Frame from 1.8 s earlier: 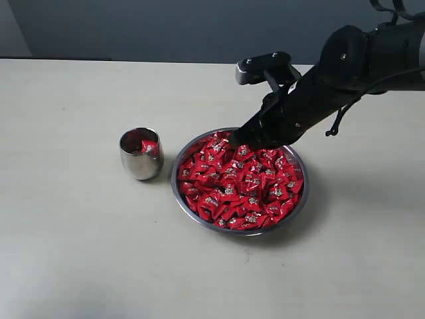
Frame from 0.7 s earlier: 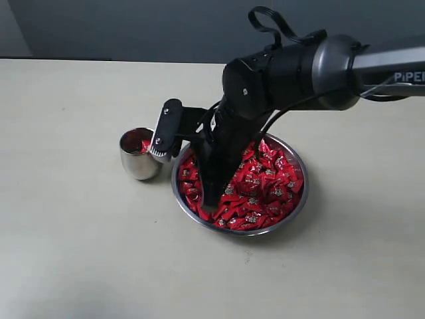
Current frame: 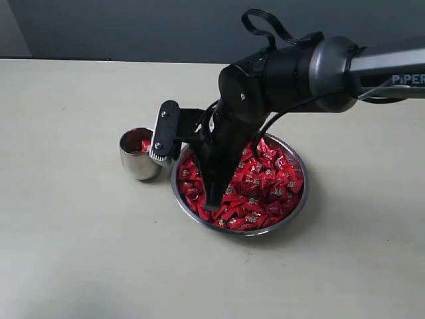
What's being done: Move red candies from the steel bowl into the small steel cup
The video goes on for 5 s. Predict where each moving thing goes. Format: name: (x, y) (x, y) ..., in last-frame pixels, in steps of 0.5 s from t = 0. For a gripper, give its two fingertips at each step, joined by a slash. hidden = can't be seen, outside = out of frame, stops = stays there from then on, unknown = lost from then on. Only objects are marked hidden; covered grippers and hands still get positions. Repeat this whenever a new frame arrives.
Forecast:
robot's right gripper: (202, 179)/(202, 178) (201, 180)/(202, 174) (202, 197)/(203, 190) (207, 202)/(211, 179) (202, 192)/(205, 171) (202, 194)/(206, 173) (204, 190)/(206, 178) (208, 189)/(208, 187) (206, 175)/(207, 173) (211, 157)/(211, 155) (213, 96)/(215, 95)

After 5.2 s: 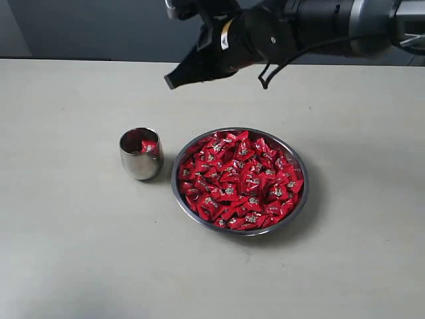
red wrapped candy: hidden (149, 116) (137, 134) (137, 141) (137, 148) stops
robot's right gripper: (199, 70)/(200, 69) (142, 109)/(143, 109) (131, 129)/(132, 128) (125, 133)/(140, 123) (163, 68)/(163, 68) (254, 91)/(254, 91) (271, 162)/(271, 162) (252, 171)/(252, 171) (241, 187)/(249, 179) (245, 184)/(253, 175) (243, 194)/(252, 186)

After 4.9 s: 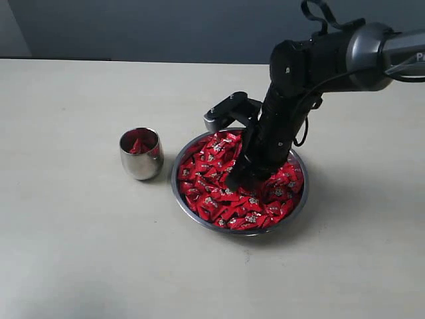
red wrapped candy: (251, 184) (250, 187) (244, 174) (205, 108) (143, 124) (140, 135) (138, 133) (138, 144) stops
robot's right gripper: (243, 191)/(252, 182) (244, 196)/(252, 188) (248, 189)/(248, 188) (215, 114)/(215, 114) (142, 127)/(142, 127) (142, 137)/(142, 137) (138, 134)/(138, 134) (132, 138)/(144, 128) (153, 112)/(156, 110) (208, 60)/(208, 60) (276, 121)/(276, 121)

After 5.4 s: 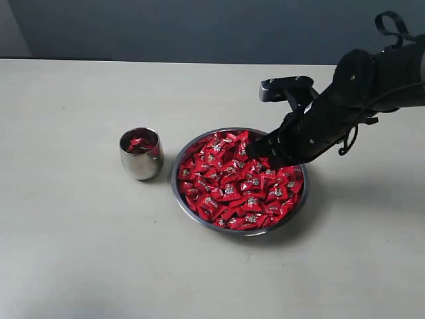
robot's right gripper: (272, 163)/(272, 163) (249, 141)/(249, 141) (264, 177)/(264, 177) (262, 174)/(266, 173) (270, 167)/(287, 167) (244, 178)/(263, 182) (246, 170)/(265, 172) (253, 170)/(272, 171) (247, 173)/(266, 174) (245, 184)/(264, 185) (254, 184)/(254, 184)

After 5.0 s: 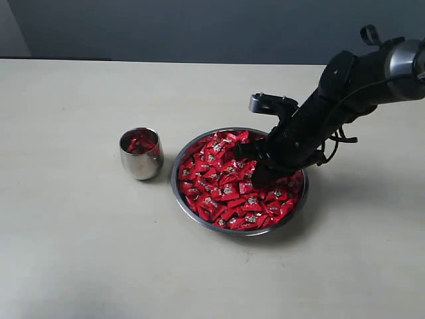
robot's right gripper: (254, 184)/(254, 184) (253, 173)/(253, 173) (253, 172)/(253, 172) (251, 179)/(251, 179) (259, 182)/(259, 182) (248, 187)/(248, 187) (249, 194)/(247, 175) (246, 191)/(244, 173) (249, 197)/(248, 179) (249, 193)/(249, 185) (255, 181)/(254, 172)

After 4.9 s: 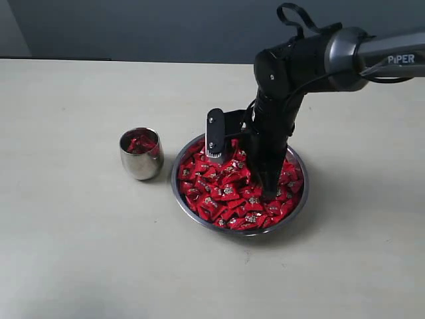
red wrapped candy: hidden hidden hidden (180, 99) hidden hidden hidden (136, 148) (138, 148) stops
robot's right gripper: (254, 185)/(253, 176) (257, 167)/(259, 158) (222, 136)/(229, 130) (167, 102)/(175, 97) (130, 128)/(138, 123) (130, 136)/(138, 131) (128, 134)/(136, 129) (125, 142)/(139, 133) (127, 144)/(144, 131) (150, 99)/(151, 99) (190, 117)/(191, 117)

